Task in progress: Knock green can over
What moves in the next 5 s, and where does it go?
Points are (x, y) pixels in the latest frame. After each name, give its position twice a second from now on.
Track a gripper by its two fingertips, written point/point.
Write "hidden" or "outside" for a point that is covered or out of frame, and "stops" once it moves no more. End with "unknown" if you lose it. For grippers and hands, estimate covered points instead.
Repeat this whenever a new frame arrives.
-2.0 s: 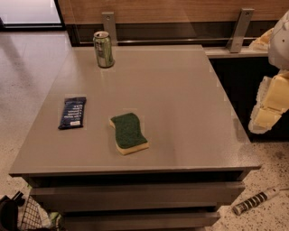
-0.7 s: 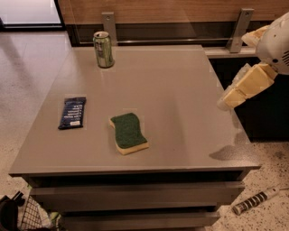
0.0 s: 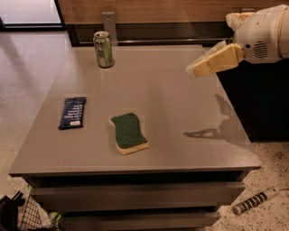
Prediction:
robot gripper: (189, 71)/(227, 18) (177, 58)/(218, 8) (165, 55)/(205, 9) (146, 53)/(186, 13) (127, 53)/(166, 19) (116, 53)/(152, 23) (105, 54)/(139, 28) (101, 53)/(134, 29) (96, 53)/(126, 31) (91, 53)/(119, 33) (91, 52)/(112, 35)

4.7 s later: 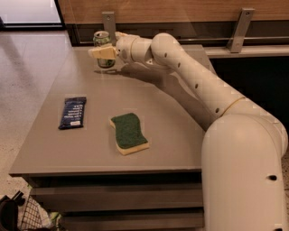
green can: (104, 50) (103, 50) (103, 50) (102, 50) (105, 45) (111, 40) (116, 38) (115, 45) (115, 51) (113, 57) (111, 60)
robot gripper: (90, 53)/(116, 34) (91, 51)/(110, 36) (93, 49)/(105, 39) (92, 49)/(104, 39) (95, 44)/(106, 35) (100, 40)/(110, 30) (105, 40)/(115, 30) (104, 48)/(114, 38) (103, 55)/(113, 44) (102, 63)/(111, 51) (100, 67)/(109, 55)

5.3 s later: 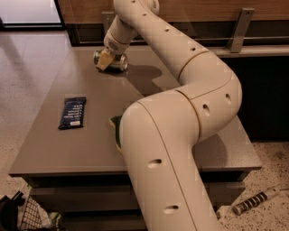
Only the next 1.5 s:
robot gripper: (99, 68)/(108, 55) (98, 71)/(110, 54) (96, 74)/(112, 52) (95, 76)/(113, 51)

